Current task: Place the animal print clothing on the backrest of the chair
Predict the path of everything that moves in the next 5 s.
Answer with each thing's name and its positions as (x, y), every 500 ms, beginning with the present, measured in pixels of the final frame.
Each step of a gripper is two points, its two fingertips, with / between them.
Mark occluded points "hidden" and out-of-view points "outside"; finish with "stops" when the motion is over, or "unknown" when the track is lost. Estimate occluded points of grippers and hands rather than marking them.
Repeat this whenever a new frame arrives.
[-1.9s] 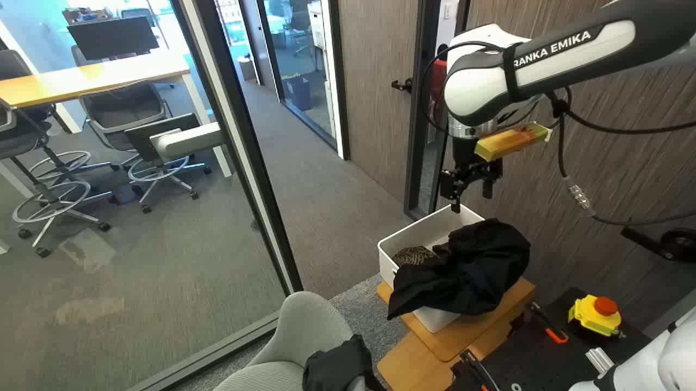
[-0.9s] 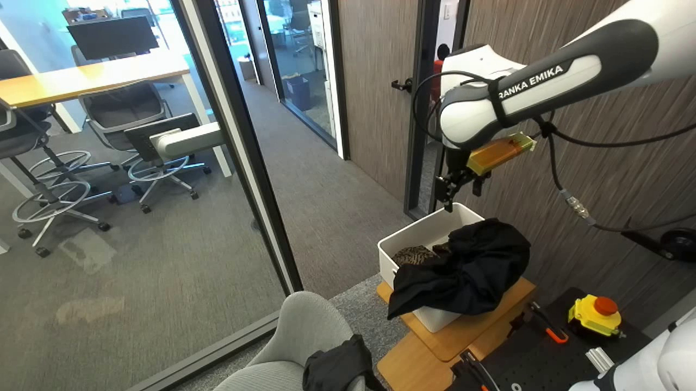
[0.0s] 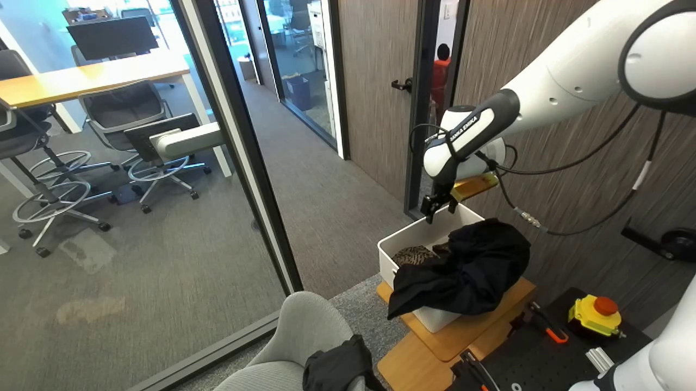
gripper: (451, 212)/(430, 222) (436, 229)/(417, 237) (432, 246)/(415, 254) (430, 246)/(415, 256) (424, 248)/(410, 259) (422, 247)/(408, 259) (422, 249)/(408, 260) (424, 264)/(411, 275) (419, 268)/(413, 274) stops

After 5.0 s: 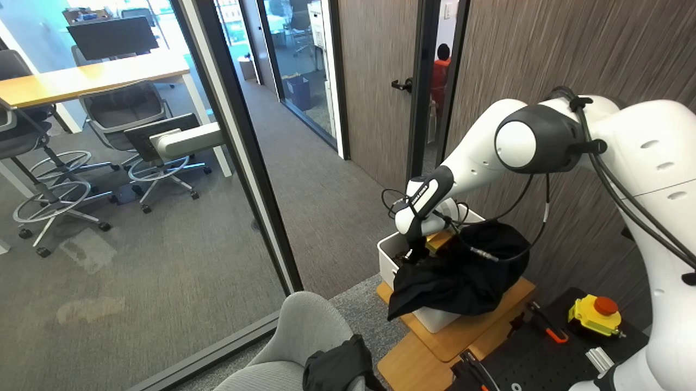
animal print clothing: (415, 264) (413, 260) (401, 248) (376, 243) (346, 267) (343, 281) (340, 295) (334, 304) (331, 310) (330, 314) (332, 316)
gripper: (418, 269)/(414, 273) (415, 265)/(411, 269) (401, 247)/(396, 251) (379, 233)/(376, 239) (349, 245)/(349, 253) (337, 261)/(338, 270) (340, 278)/(341, 286) (336, 287)/(337, 294) (328, 293)/(329, 300) (332, 302)/(333, 309) (333, 301)/(334, 309)

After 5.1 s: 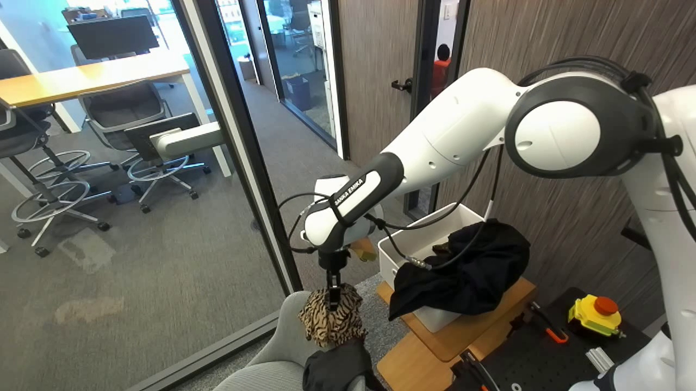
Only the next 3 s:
gripper: (333, 300)/(334, 309) (334, 287)/(335, 307) (337, 278)/(338, 299) (356, 262)/(354, 286) (396, 237)/(383, 265) (453, 213)/(428, 240) (543, 224)/(507, 253)

